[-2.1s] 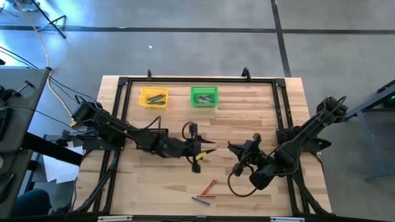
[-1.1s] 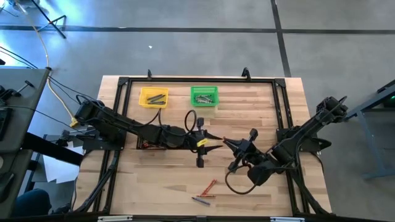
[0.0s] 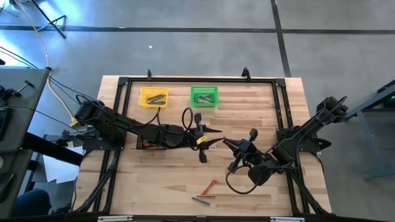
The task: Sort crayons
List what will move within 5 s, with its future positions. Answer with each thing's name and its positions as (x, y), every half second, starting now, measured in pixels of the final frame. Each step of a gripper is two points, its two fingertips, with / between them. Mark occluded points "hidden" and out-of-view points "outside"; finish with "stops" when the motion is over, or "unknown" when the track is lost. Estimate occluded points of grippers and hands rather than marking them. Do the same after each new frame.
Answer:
orange crayon: (225, 141) (225, 142) (225, 143) (226, 140) (226, 137) (224, 135) (221, 132) (216, 130) (208, 128) (201, 126) hidden
robot's left gripper: (223, 131)/(224, 136) (211, 139)/(211, 145) (211, 142)/(211, 152) (219, 130)/(221, 140) (221, 131)/(222, 140) (222, 129)/(223, 138) (223, 130)/(224, 137) (223, 130)/(223, 130) (223, 131)/(223, 131) (203, 124)/(203, 124) (158, 124)/(158, 124)
robot's right gripper: (224, 140)/(224, 140) (225, 142)/(225, 142) (225, 144)/(225, 144) (225, 143)/(225, 143) (225, 137)/(225, 137) (221, 135)/(221, 135) (219, 131)/(219, 131) (218, 131)/(218, 131) (217, 137)/(219, 134) (229, 143)/(232, 136) (240, 139)/(243, 133)

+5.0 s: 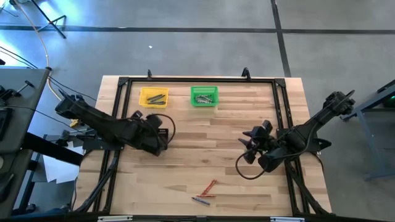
robot's left gripper: (158, 124)/(158, 124) (153, 131)/(153, 131) (152, 132)/(154, 134) (151, 132)/(153, 136) (159, 132)/(161, 135) (179, 138)/(180, 142) (182, 139)/(183, 143) (186, 143)/(187, 147) (193, 160)/(194, 164) (204, 169)/(204, 173) (211, 178)/(211, 182)
robot's right gripper: (240, 139)/(243, 133) (241, 151)/(245, 146) (241, 151)/(245, 146) (241, 151)/(245, 146) (241, 151)/(244, 145) (241, 151)/(243, 146) (239, 152)/(242, 147) (239, 153)/(242, 147) (236, 155)/(239, 150) (235, 168)/(238, 163) (243, 182)/(245, 177)

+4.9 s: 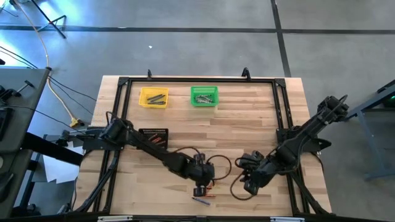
robot's left gripper: (210, 176)/(210, 180) (212, 182)/(213, 186) (211, 183)/(213, 187) (210, 183)/(211, 187) (210, 187)/(211, 190) (210, 185)/(211, 189) (212, 184)/(213, 188) (211, 183)/(212, 187) (206, 182)/(206, 185) (202, 178)/(202, 179) (202, 177)/(202, 177)
robot's right gripper: (241, 180)/(242, 174) (257, 186)/(259, 180) (265, 190)/(267, 184) stops

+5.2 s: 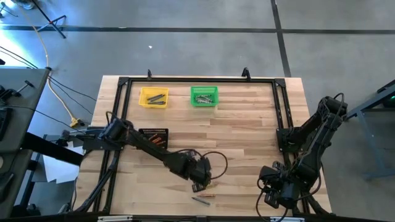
robot's left gripper: (202, 171)/(202, 171) (171, 140)/(171, 140) (155, 135)/(155, 135) (154, 139)/(155, 140) (159, 139)/(161, 141) (197, 163)/(198, 165) (208, 193)/(208, 196) (199, 203)/(199, 206) (200, 197)/(200, 200) (197, 200)/(196, 203) (197, 199)/(197, 203)
robot's right gripper: (263, 190)/(265, 184) (259, 185)/(260, 179) (256, 182)/(257, 175) stops

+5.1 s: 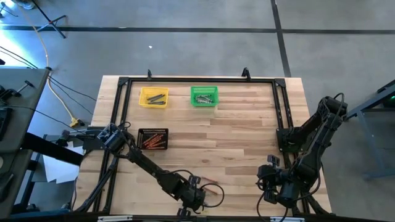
orange crayon: (210, 179) (212, 172) (213, 163) (217, 156) (218, 149) (220, 142) (221, 135) (223, 128) (225, 123) (225, 118) (226, 114)
orange crayon: (209, 191) (211, 184) (214, 179) (216, 173) (218, 167) (220, 162) (222, 156) (224, 151) (225, 146) (226, 142) (227, 138)
robot's left gripper: (197, 199)/(197, 203) (203, 203)/(201, 207) (201, 198)/(200, 202) (202, 195)/(200, 198) (199, 194)/(199, 195) (202, 189)/(202, 189) (188, 148)/(188, 148) (163, 112)/(163, 112) (160, 94)/(160, 94) stops
robot's right gripper: (257, 183)/(258, 176) (257, 183)/(258, 176) (257, 183)/(258, 176) (257, 184)/(258, 177) (257, 184)/(258, 178) (257, 184)/(257, 177) (252, 181)/(252, 174) (242, 153)/(244, 147) (237, 131)/(240, 126) (237, 124)/(240, 119) (237, 115)/(241, 110)

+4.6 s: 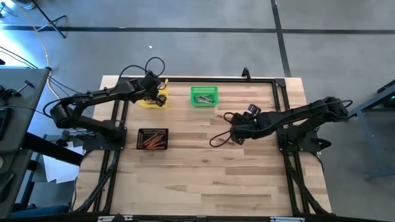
orange crayon: (225, 117) (226, 113) (226, 112) (226, 112) (226, 112) (226, 112) (226, 112) (226, 112) (227, 114) (228, 114) (220, 93)
robot's left gripper: (156, 91)/(156, 91) (158, 92)/(159, 92) (159, 91)/(163, 93) (192, 107)/(194, 110) (196, 112)/(198, 116) (195, 114)/(196, 118) (194, 113)/(196, 117) (194, 113)/(196, 117) (194, 113)/(196, 117) (193, 114)/(195, 118) (190, 113)/(192, 117)
robot's right gripper: (237, 124)/(240, 118) (237, 113)/(241, 108) (237, 115)/(241, 110) (238, 110)/(242, 105) (240, 99)/(246, 97) (230, 106)/(233, 102) (228, 115)/(231, 111) (228, 116)/(230, 112) (228, 115)/(228, 115) (230, 117)/(230, 116) (221, 95)/(221, 95)

